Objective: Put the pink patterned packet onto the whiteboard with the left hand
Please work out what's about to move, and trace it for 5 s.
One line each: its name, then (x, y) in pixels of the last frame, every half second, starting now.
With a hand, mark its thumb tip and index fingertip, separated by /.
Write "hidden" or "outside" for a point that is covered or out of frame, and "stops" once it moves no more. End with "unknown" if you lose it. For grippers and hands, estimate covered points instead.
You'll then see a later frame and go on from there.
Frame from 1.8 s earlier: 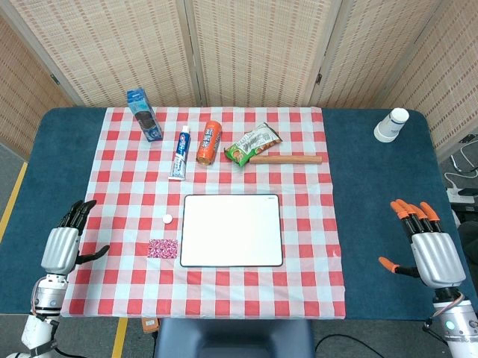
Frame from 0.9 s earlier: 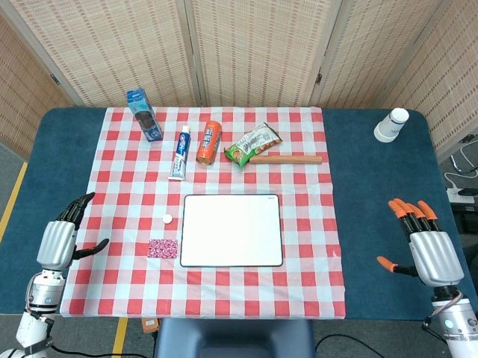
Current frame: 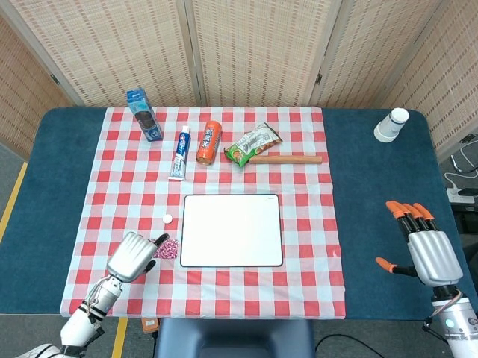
pink patterned packet: (163, 248) (163, 248) (163, 248) (163, 248) (163, 248) (163, 248) (163, 248) (163, 249) (167, 243) (192, 238) (211, 234)
left robot hand: (154, 263)/(168, 236) (162, 261)/(175, 236) (161, 260)/(173, 235) (158, 260)/(169, 235) (159, 261)/(170, 236) (159, 262)/(169, 236) (158, 261)/(166, 236) (156, 260)/(164, 237) (160, 254)/(167, 232) (183, 248)/(191, 226) (203, 243)/(211, 222)

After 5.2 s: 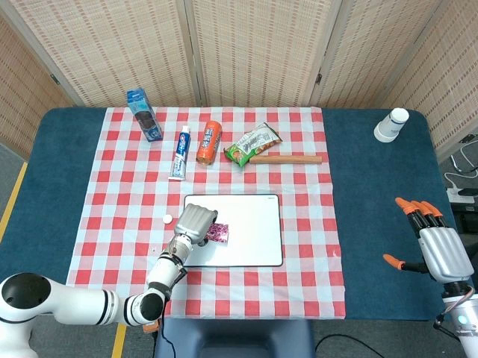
small round white magnet: (167, 219) (167, 219) hidden (167, 219) (167, 219) (167, 219) (167, 219) (167, 219) (167, 219) (178, 216) (218, 230)
left robot hand: (206, 241)/(214, 220) (211, 242)/(221, 213) (187, 232)/(195, 202) (172, 229)/(178, 207) (169, 228)/(174, 209) (168, 227)/(172, 209) (168, 227)/(171, 211) (167, 227)/(170, 211) (166, 226)/(169, 212) (176, 225)/(180, 209) (215, 238)/(221, 222)
right robot hand: (384, 256)/(396, 199) (385, 249)/(397, 197) (385, 250)/(396, 198) (383, 250)/(393, 198) (382, 251)/(393, 198) (382, 251)/(392, 198) (381, 252)/(391, 199) stops

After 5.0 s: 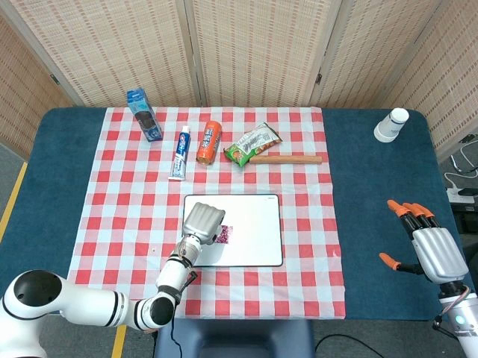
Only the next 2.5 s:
left robot hand: (215, 238)/(221, 222) (217, 239)/(223, 224) (218, 239)/(224, 223) (218, 236)/(223, 216) (204, 218)/(208, 194) (156, 209)/(155, 186)

